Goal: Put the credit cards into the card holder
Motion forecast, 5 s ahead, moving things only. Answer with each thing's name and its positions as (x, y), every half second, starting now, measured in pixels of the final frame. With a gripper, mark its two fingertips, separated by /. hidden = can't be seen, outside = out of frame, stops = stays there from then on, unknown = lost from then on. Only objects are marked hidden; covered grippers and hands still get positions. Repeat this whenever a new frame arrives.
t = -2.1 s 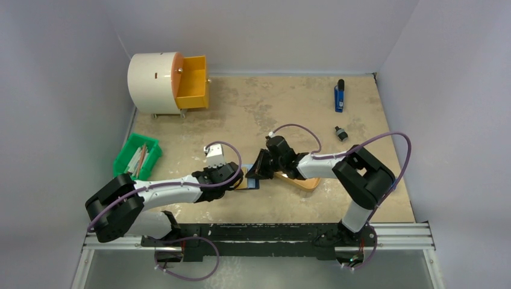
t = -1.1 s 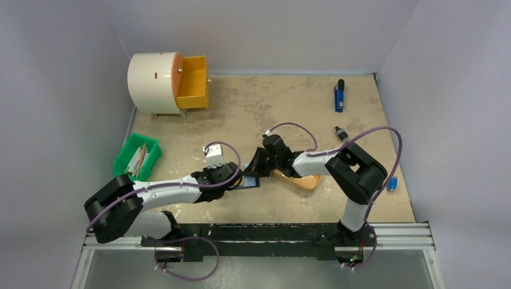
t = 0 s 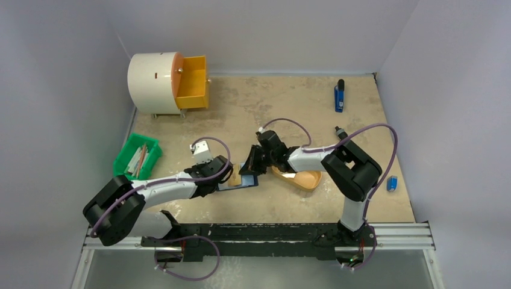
robot's right gripper: (240, 173)/(240, 173) (236, 175)/(236, 175) (234, 178)/(236, 178) (234, 169)/(248, 171) (282, 170)/(292, 175) (290, 170)/(301, 178) (288, 165)/(296, 171) (291, 167)/(293, 170) (296, 173)/(297, 174) (298, 171)/(298, 171) (295, 166)/(295, 166)

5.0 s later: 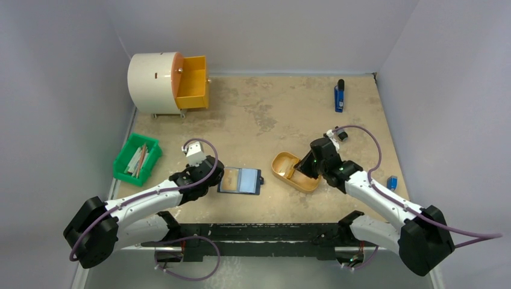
gold credit card: (291, 168) (286, 163) (277, 164) (267, 171) (261, 178) (262, 180) (263, 181) (261, 183) (256, 184) (251, 181) (242, 178)
robot's left gripper: (206, 176)/(215, 173) (205, 174)/(214, 170) (210, 167)/(220, 163) (228, 173)/(238, 171) (234, 176)/(246, 176) (238, 180)/(248, 180) (242, 178)/(243, 178) (241, 178)/(242, 178) (240, 178)/(241, 178) (234, 174)/(238, 173) (229, 168)/(232, 168)
robot's right gripper: (295, 166)/(295, 166) (290, 154)/(290, 154) (278, 159)/(278, 159) (266, 172)/(266, 172) (265, 175)/(265, 175) (268, 177)/(268, 177) (268, 177)/(268, 177) (266, 182)/(267, 182) (260, 180)/(260, 180) (254, 177)/(254, 177) (245, 175)/(245, 175)

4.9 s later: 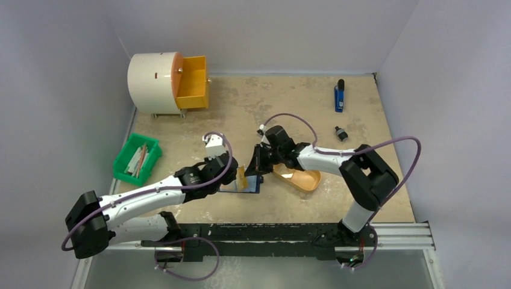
robot's left gripper: (229, 168)/(232, 168) (223, 176)/(225, 176) (220, 176)/(222, 176) (218, 176)/(220, 176) (213, 181)/(215, 180) (214, 182)/(215, 181) (215, 181)/(217, 181) (217, 181)/(218, 180) (217, 180)/(219, 180) (215, 180)/(217, 179) (217, 171)/(224, 170)
robot's right gripper: (245, 174)/(245, 174) (246, 174)/(246, 174) (247, 177)/(247, 177) (247, 179)/(247, 179) (246, 178)/(246, 178) (246, 174)/(246, 174) (244, 176)/(244, 176) (238, 174)/(238, 174) (234, 176)/(240, 178) (237, 166)/(253, 168) (251, 177)/(269, 173)

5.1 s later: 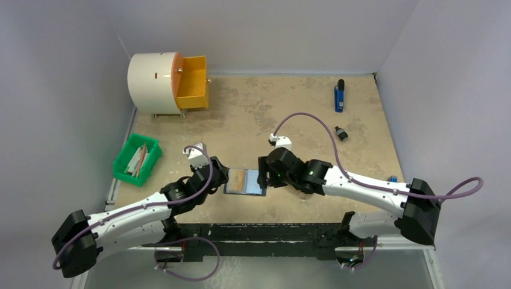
dark blue card holder: (245, 182) (245, 182) (244, 181) (240, 180) (233, 178) (232, 178) (232, 178) (232, 178) (235, 178) (238, 177) (241, 176)
gold credit card: (236, 180) (236, 180) (234, 180) (230, 179) (222, 178) (221, 179) (221, 179) (222, 179) (225, 179) (231, 178) (238, 176)
robot's left gripper: (216, 171)/(226, 168) (221, 177)/(232, 175) (218, 180)/(228, 178) (215, 180)/(225, 178) (208, 181)/(218, 177) (202, 177)/(211, 173) (198, 179)/(208, 175) (198, 180)/(207, 175) (204, 184)/(214, 179) (211, 184)/(218, 181) (226, 178)/(231, 177)
robot's right gripper: (258, 180)/(277, 176) (262, 186)/(279, 183) (256, 193)/(274, 191) (247, 186)/(264, 187) (237, 177)/(254, 176) (245, 169)/(261, 165) (248, 171)/(258, 168) (253, 168)/(256, 168) (260, 169)/(260, 169) (258, 166)/(258, 166) (254, 163)/(254, 163)

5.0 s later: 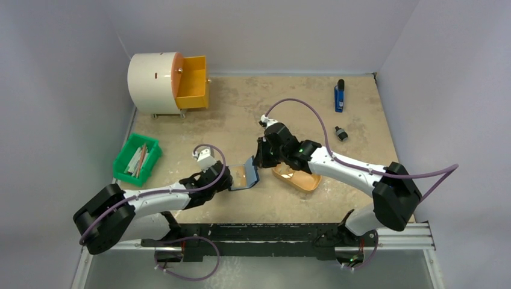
dark blue card holder: (241, 176) (237, 177) (236, 177) (243, 177) (246, 177) (251, 175) stops
robot's left gripper: (226, 178)/(231, 177) (222, 175)/(226, 173) (212, 183)/(216, 181) (229, 179)/(232, 177) (232, 178)/(235, 177) (221, 180)/(225, 179) (218, 176)/(223, 173) (212, 174)/(219, 170) (212, 175)/(219, 171) (215, 174)/(223, 170) (224, 174)/(232, 170)
robot's right gripper: (254, 163)/(255, 163) (249, 162)/(249, 162) (249, 160)/(249, 160) (248, 164)/(248, 164) (238, 168)/(238, 168) (238, 173)/(238, 173) (231, 177)/(238, 176) (233, 173)/(246, 169) (259, 155)/(263, 154) (252, 167)/(254, 166) (249, 172)/(251, 171)

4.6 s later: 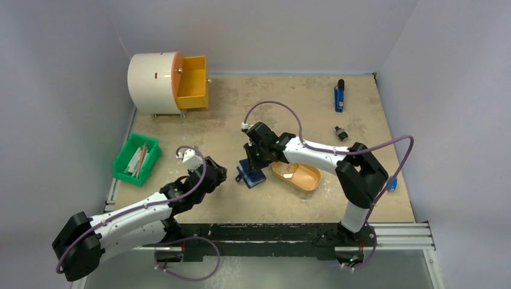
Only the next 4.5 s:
robot's left gripper: (216, 173)/(224, 169) (227, 175)/(235, 171) (232, 177)/(241, 173) (234, 175)/(236, 174) (233, 173)/(234, 173) (230, 174)/(230, 174) (229, 172)/(233, 170) (238, 173)/(241, 172) stops
robot's right gripper: (250, 169)/(252, 168) (248, 173)/(251, 172) (247, 173)/(250, 172) (246, 173)/(249, 172) (245, 171)/(252, 169) (250, 172)/(254, 171) (247, 174)/(251, 173) (245, 174)/(249, 173) (244, 174)/(253, 172) (251, 167)/(263, 166)

